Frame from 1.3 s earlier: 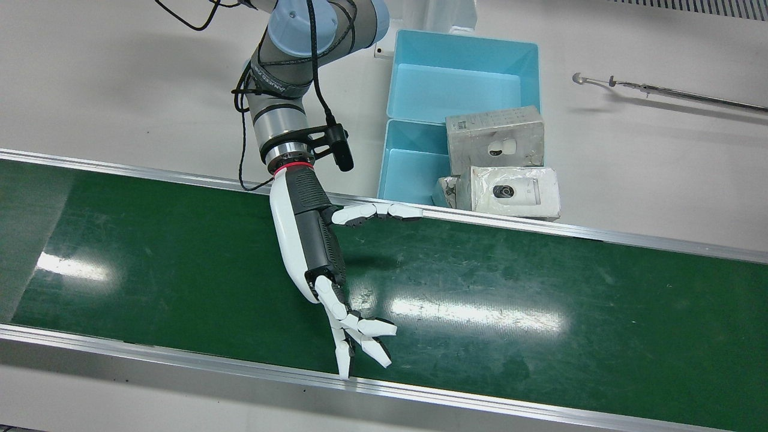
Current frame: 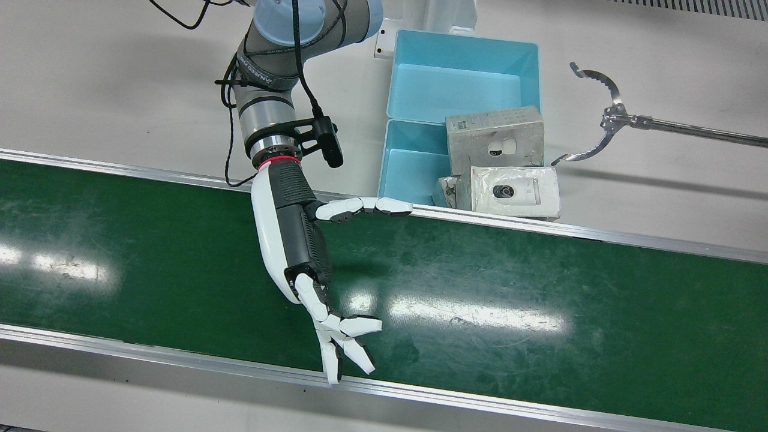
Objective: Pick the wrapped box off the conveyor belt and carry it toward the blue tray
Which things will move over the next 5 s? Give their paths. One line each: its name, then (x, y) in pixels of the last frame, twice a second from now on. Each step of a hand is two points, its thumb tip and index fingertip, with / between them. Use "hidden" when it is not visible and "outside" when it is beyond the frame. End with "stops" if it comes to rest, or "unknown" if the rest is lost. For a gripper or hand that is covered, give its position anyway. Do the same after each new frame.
large plastic-wrapped box: hidden hidden hidden (754, 329) (735, 320) (716, 310) (684, 303) (647, 297) (606, 290) (559, 283) (512, 276)
white box with camera picture: (510, 193) (508, 193) (506, 193) (504, 193) (619, 157) (734, 121) (758, 118) (758, 123) stops
small grey printed box: (485, 192) (485, 192) (485, 192) (485, 192) (485, 192) (485, 192) (574, 192) (685, 191) (751, 191) hidden hidden
metal reacher tool with white claw: (658, 125) (654, 150) (651, 174) (648, 199) (641, 175) (635, 151) hidden hidden hidden hidden hidden

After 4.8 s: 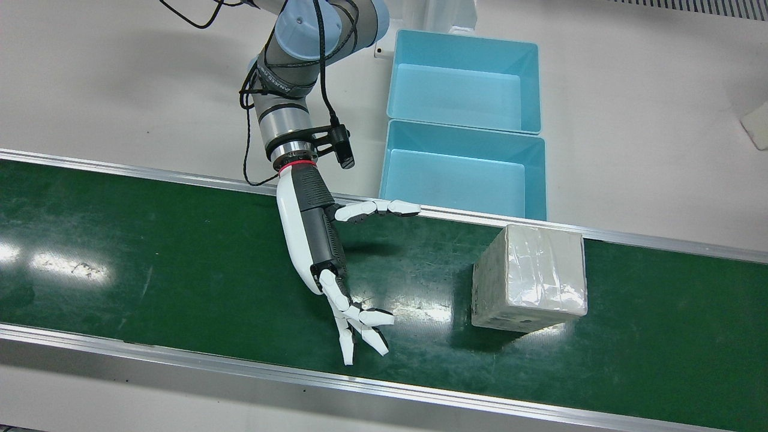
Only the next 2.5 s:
large plastic-wrapped box: (530, 278) (485, 272) (440, 265) (431, 234) (446, 187) (461, 139)
white five-fingered robot hand: (420, 209)/(394, 319) (419, 209)/(396, 319) (418, 210)/(398, 319) (422, 185)/(411, 283) (430, 144)/(432, 222) (438, 103)/(452, 161)

